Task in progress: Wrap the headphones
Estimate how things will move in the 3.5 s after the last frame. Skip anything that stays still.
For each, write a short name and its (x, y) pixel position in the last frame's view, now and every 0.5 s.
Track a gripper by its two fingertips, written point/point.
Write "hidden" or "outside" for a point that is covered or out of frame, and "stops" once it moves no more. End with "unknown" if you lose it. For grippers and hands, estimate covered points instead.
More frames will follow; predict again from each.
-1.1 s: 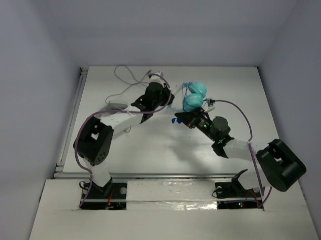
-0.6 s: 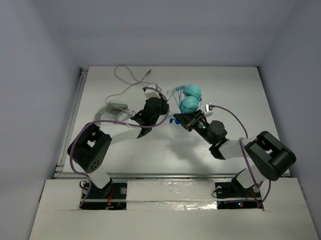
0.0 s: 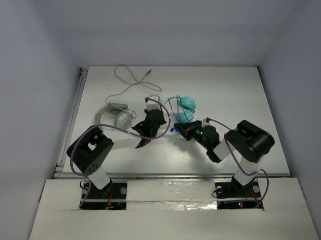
teal headphones with blue cable: (180, 110) (181, 110) (185, 115) (189, 132) (193, 127) (188, 117) (184, 120) (181, 121)
robot's left gripper: (160, 112)/(163, 111) (162, 113)/(164, 113) (168, 115)/(170, 115) (173, 123)/(175, 123) (175, 120)/(177, 121) (169, 112)/(172, 112) (165, 113)/(169, 113) (151, 97)/(169, 96)
robot's right gripper: (175, 123)/(175, 123) (176, 120)/(176, 121) (179, 109)/(177, 114) (176, 98)/(174, 103) (194, 94)/(194, 94) (231, 100)/(232, 102) (233, 110)/(237, 112) (247, 105)/(257, 112)

